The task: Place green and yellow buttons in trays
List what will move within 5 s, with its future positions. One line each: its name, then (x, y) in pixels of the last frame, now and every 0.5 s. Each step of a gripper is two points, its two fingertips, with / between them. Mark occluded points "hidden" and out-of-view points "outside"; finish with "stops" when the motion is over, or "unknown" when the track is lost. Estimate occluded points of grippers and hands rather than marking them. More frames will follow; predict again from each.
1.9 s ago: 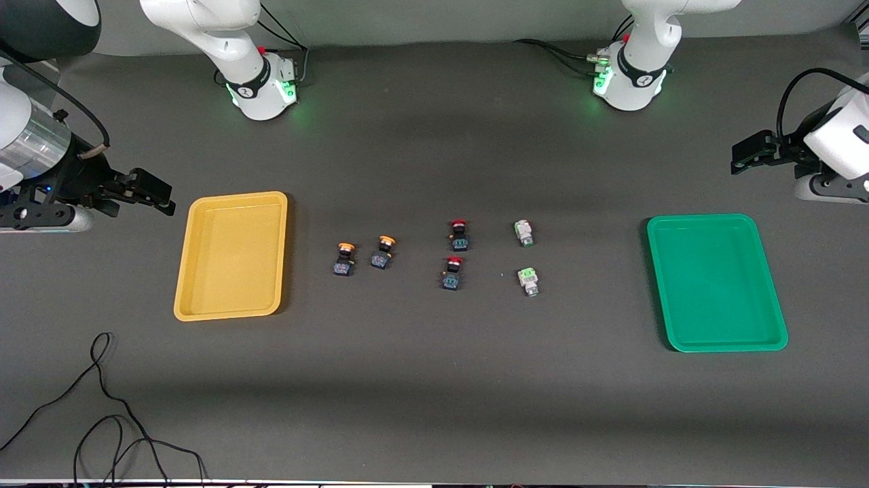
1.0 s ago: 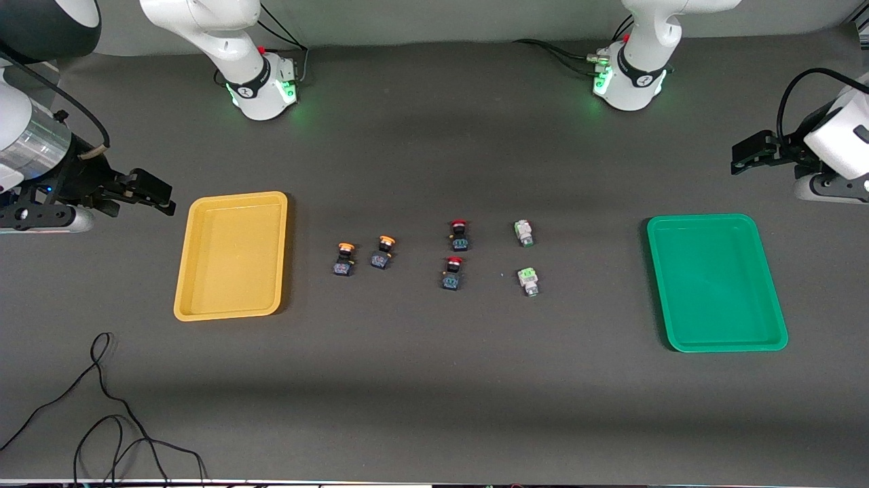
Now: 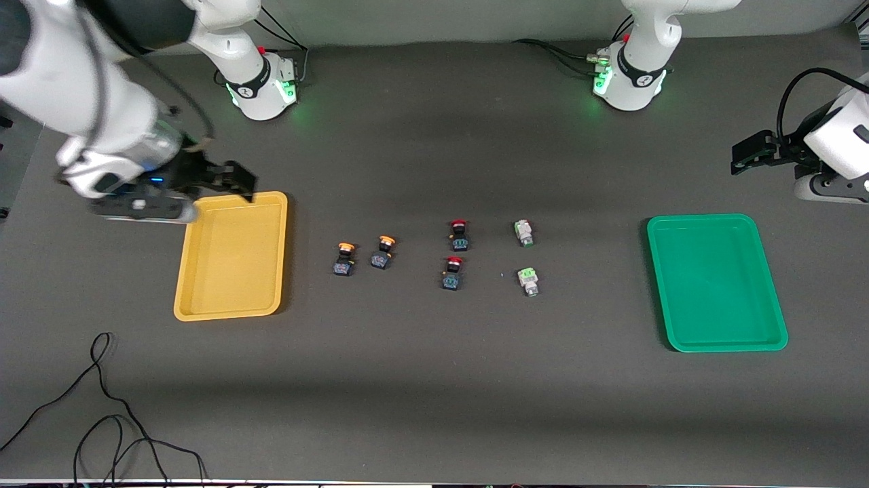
yellow-capped button: (344, 259) (344, 259) (344, 259) (344, 259) (344, 259) (323, 253) (263, 237) (184, 244) (218, 256) (228, 259) (231, 260)
green-capped white button: (523, 232) (523, 232) (523, 232) (523, 232) (523, 232) (523, 232) hidden hidden (554, 245) (702, 252) (688, 274)
robot's left gripper: (736, 169)/(795, 173) (736, 170)/(795, 173) (736, 171)/(795, 174) (678, 193)/(730, 189) (545, 202)/(587, 191) (505, 232)/(538, 219) (513, 246)/(542, 233) (519, 243)/(529, 239) (560, 257)/(571, 252) (700, 263)/(713, 261) (685, 281)/(697, 281)
robot's right gripper: (204, 196)/(254, 198) (263, 223)/(308, 226) (306, 245)/(344, 249) (324, 259)/(357, 263) (333, 265)/(357, 268) (329, 259)/(344, 261) (261, 241)/(279, 242) (180, 256)/(197, 252) (215, 266)/(230, 263) (221, 267)/(235, 264) (211, 263)/(244, 257)

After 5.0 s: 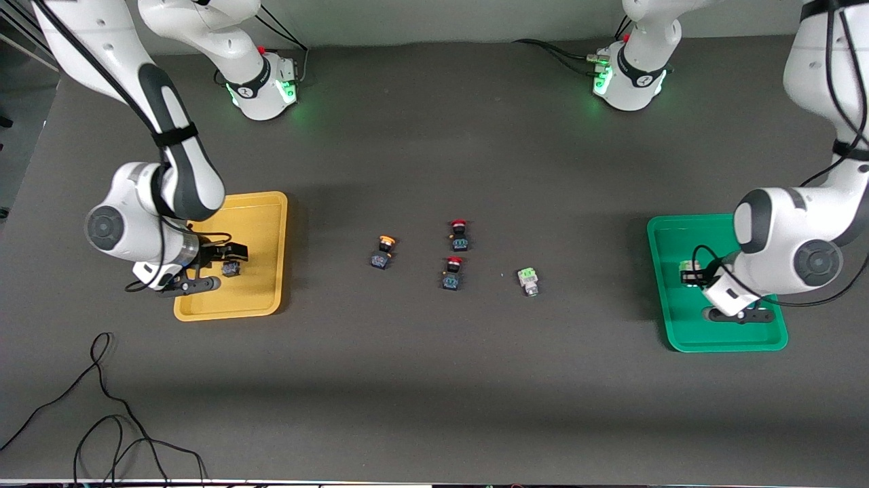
yellow-capped button: (383, 252) (383, 252) (383, 252) (383, 252) (384, 253) (383, 253) (320, 251) (268, 253) (246, 264) (259, 262) (263, 262)
green-capped white button: (528, 281) (528, 281) (528, 281) (528, 281) hidden hidden hidden (612, 270) (793, 268) (741, 281) (735, 277)
robot's left gripper: (686, 280)/(698, 281) (701, 281)/(738, 282) (678, 280)/(723, 283) (545, 279)/(587, 275) (509, 289)/(544, 278) (509, 283)/(541, 273) (518, 283)/(532, 278) (592, 254)/(611, 251) (778, 254)/(799, 254) (732, 273)/(749, 274) (732, 270)/(759, 271)
robot's right gripper: (211, 264)/(244, 258) (217, 257)/(255, 254) (318, 253)/(356, 258) (363, 265)/(398, 270) (362, 257)/(394, 265) (375, 256)/(392, 261) (340, 257)/(356, 260) (245, 259)/(262, 258) (239, 270)/(255, 269) (254, 267)/(268, 265) (246, 267)/(274, 264)

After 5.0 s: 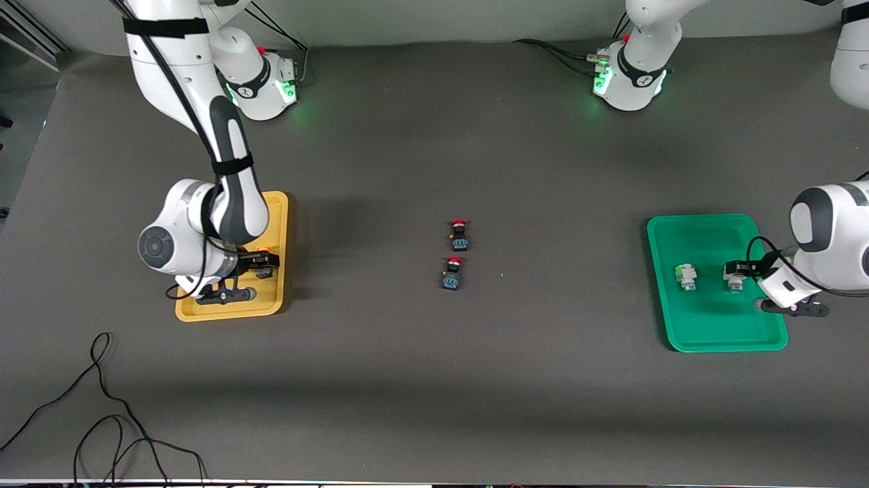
robot's left gripper: (732, 270)/(757, 271) (816, 238)/outside (827, 183)/outside (760, 167)/(826, 173) (754, 164)/(818, 170) (751, 163)/(815, 168) (742, 164)/(804, 168) stops
robot's right gripper: (247, 267)/(274, 264) (196, 251)/(231, 246) (139, 217)/(180, 214) (99, 199)/(146, 197) (105, 199)/(152, 196) (109, 197)/(159, 193) (102, 196)/(153, 190) (115, 201)/(168, 194) (113, 208)/(169, 203) (93, 204)/(150, 201) (94, 206)/(152, 203)

